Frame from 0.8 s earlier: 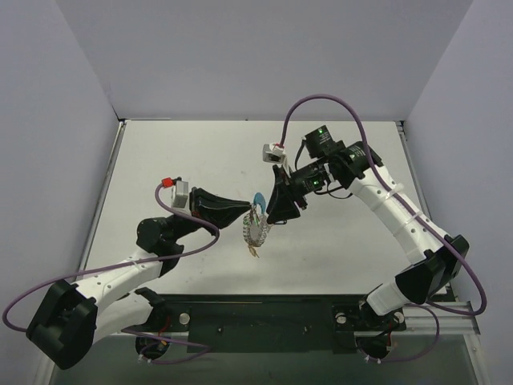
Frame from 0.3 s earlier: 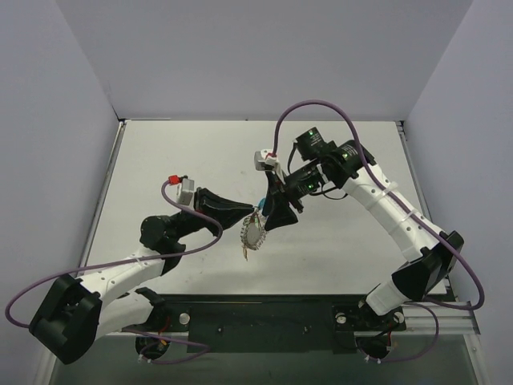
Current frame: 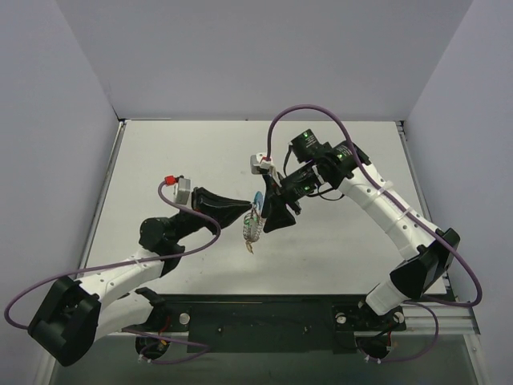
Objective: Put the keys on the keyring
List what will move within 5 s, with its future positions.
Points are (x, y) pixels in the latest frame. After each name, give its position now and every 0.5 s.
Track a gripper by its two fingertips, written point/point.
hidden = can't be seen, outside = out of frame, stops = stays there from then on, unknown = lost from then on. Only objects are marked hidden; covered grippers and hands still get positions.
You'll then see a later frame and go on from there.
large keyring with coloured key tags: (253, 222) (253, 221) (245, 220) (249, 220) (248, 223) (229, 217) (201, 211) (173, 204) (161, 207) (160, 218) (159, 219)
robot's left gripper: (250, 203)/(250, 203) (246, 199)/(246, 199) (245, 199)/(245, 199) (245, 201)/(245, 201) (243, 201)/(243, 201) (232, 187)/(232, 187) (193, 175)/(193, 175) (156, 188)/(156, 188) (150, 200)/(153, 199) (147, 202)/(166, 194) (168, 194)/(186, 192)
robot's right gripper: (264, 230)/(261, 217) (254, 222)/(253, 211) (253, 217)/(252, 215) (258, 209)/(258, 207) (268, 213)/(269, 201) (299, 215)/(303, 205) (306, 209)/(311, 200) (307, 209)/(312, 200) (306, 210)/(311, 200) (307, 211)/(312, 201) (329, 205)/(340, 195)

